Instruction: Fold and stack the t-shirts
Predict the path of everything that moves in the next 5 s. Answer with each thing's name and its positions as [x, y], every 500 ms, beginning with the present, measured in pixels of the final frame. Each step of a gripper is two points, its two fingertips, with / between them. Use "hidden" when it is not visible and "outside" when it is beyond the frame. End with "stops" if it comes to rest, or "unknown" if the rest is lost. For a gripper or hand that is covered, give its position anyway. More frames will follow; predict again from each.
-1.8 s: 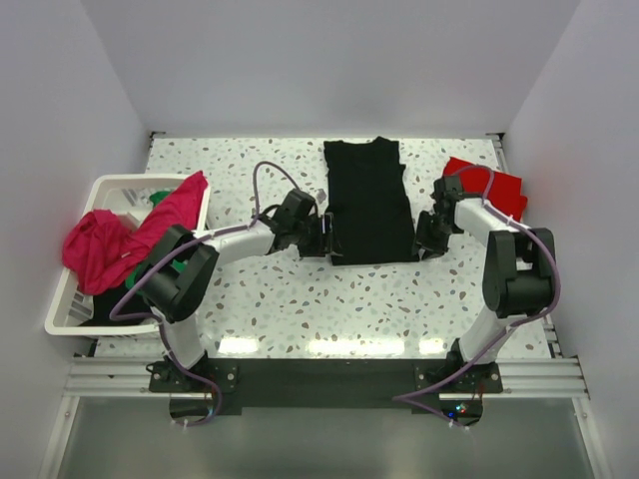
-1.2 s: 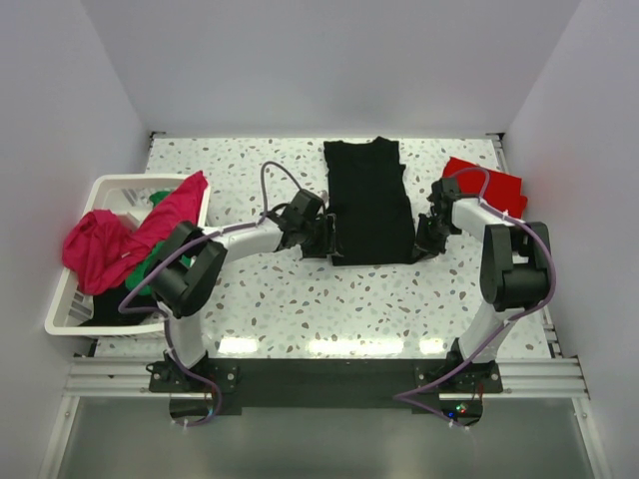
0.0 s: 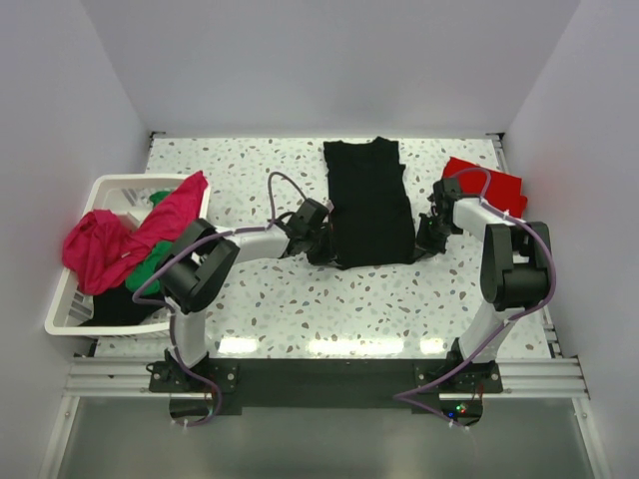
black t-shirt: [370, 205] [370, 208] [368, 218] [368, 245] [370, 251] [370, 249] [370, 250] [371, 259] [372, 271] [371, 278] [359, 265]
robot's left gripper: [341, 264]/[341, 264] [334, 265]/[334, 265] [324, 264]/[324, 264] [318, 274]/[318, 274] [329, 270]/[329, 270] [331, 252]/[331, 252] [335, 248]/[335, 248] [329, 322]/[347, 323] [336, 268]/[357, 264] [333, 237]/[354, 234] [333, 215]/[356, 214]
robot's right gripper: [413, 259]/[413, 259] [414, 262]/[415, 262] [415, 269]/[415, 269] [421, 286]/[421, 286] [419, 267]/[419, 267] [418, 247]/[418, 247] [419, 246]/[419, 246] [424, 300]/[439, 306] [407, 281]/[422, 287] [386, 270]/[396, 275] [372, 245]/[385, 249]

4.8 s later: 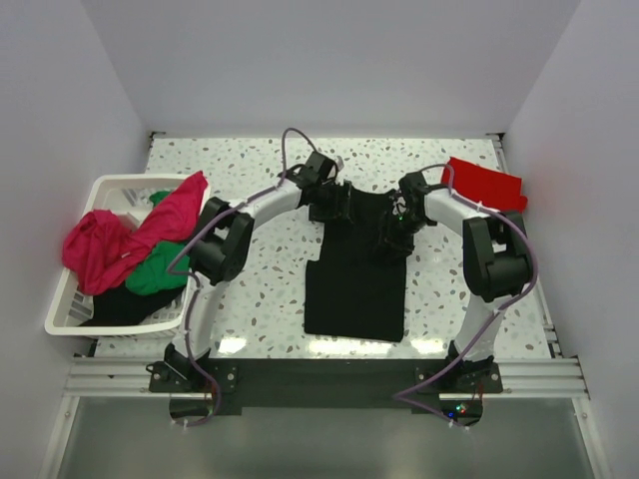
robot's left gripper: [331, 222]/[353, 220] [321, 220]/[345, 219] [294, 261]/[320, 261] [293, 266]/[314, 267] [300, 266]/[313, 266] [314, 266]/[315, 266] [322, 260]/[322, 260] [328, 254]/[328, 254] [325, 254]/[325, 254] [312, 263]/[324, 263] [313, 265]/[329, 266]
robot's right gripper: [374, 257]/[386, 261] [385, 252]/[397, 256] [396, 270]/[408, 274] [399, 268]/[405, 270] [401, 269]/[404, 270] [402, 271]/[402, 271] [405, 262]/[405, 262] [411, 266]/[411, 266] [411, 265]/[411, 265] [409, 268]/[416, 270] [400, 268]/[414, 270]

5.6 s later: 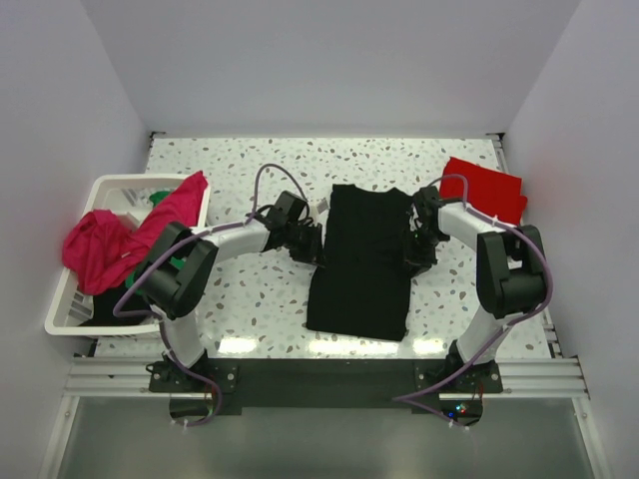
black t-shirt: [363, 262] [363, 262] [363, 262] [363, 262] [364, 263] [364, 263] [364, 268] [370, 263] [373, 253] [375, 244] [376, 227]
robot's left gripper: [325, 265]/[326, 265] [305, 264]/[325, 265] [300, 311]/[320, 315] [296, 313]/[315, 314] [304, 321]/[314, 321] [316, 328]/[319, 328] [314, 333]/[314, 333] [322, 315]/[322, 315] [325, 274]/[325, 274] [336, 242]/[336, 242] [341, 214]/[341, 214]
robot's right gripper: [404, 276]/[409, 277] [403, 281]/[418, 283] [398, 324]/[412, 327] [395, 336]/[407, 340] [396, 338]/[401, 340] [398, 337]/[399, 338] [404, 339]/[404, 339] [414, 323]/[414, 323] [408, 281]/[408, 281] [413, 248]/[413, 248] [413, 216]/[413, 216]

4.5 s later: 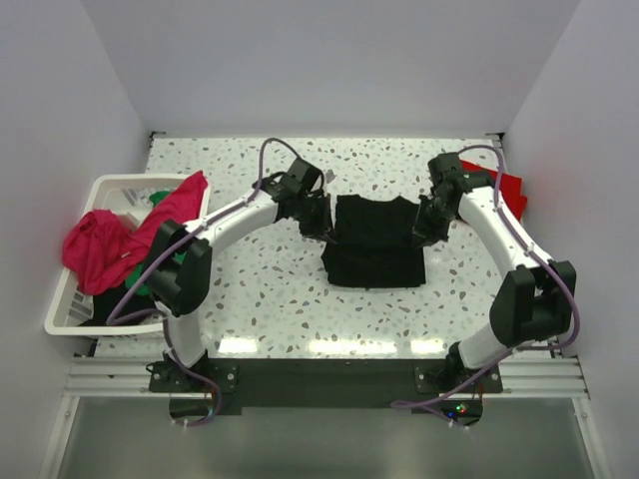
black t-shirt: [375, 243] [376, 226] [378, 215] [377, 208] [376, 206] [376, 206] [376, 206] [375, 206] [373, 206] [393, 193] [431, 188]
robot's left gripper: [336, 240]/[336, 240] [341, 213]/[341, 213] [344, 200]/[344, 200] [334, 174]/[357, 163] [320, 195]/[344, 188] [326, 206]/[344, 201] [332, 211]/[341, 208] [337, 214]/[339, 213] [343, 214]/[345, 213] [336, 216]/[349, 212] [323, 229]/[337, 225]
robot's right gripper: [413, 246]/[413, 246] [413, 215]/[413, 215] [416, 203]/[416, 203] [393, 170]/[418, 184] [396, 182]/[422, 192] [400, 194]/[425, 204] [399, 200]/[422, 212] [389, 202]/[408, 214] [381, 212]/[387, 216] [401, 195]/[403, 195] [452, 180]/[454, 181]

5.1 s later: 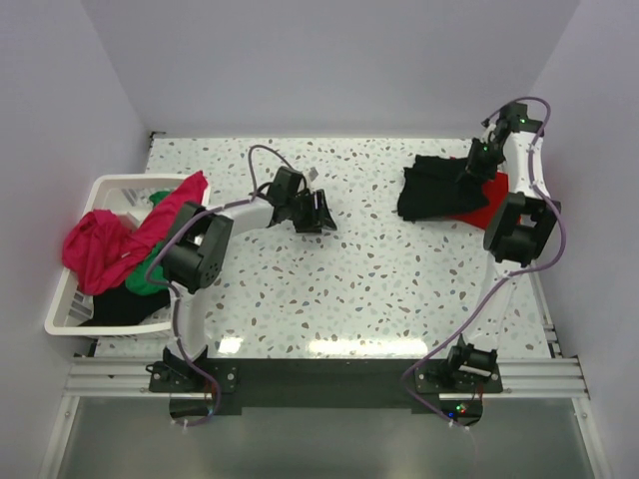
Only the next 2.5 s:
black t-shirt: [442, 188] [459, 184] [468, 187] [477, 191] stops
robot's left gripper: [322, 230]/[336, 227] [317, 229]/[332, 226] [311, 232]/[326, 229] [305, 220]/[321, 218] [287, 219]/[304, 216] [261, 221]/[279, 217]
robot's right gripper: [459, 182]/[462, 183] [476, 176]/[479, 177] [497, 171]/[500, 172] [503, 170]/[532, 186] [488, 172]/[520, 187] [394, 240]/[425, 243]

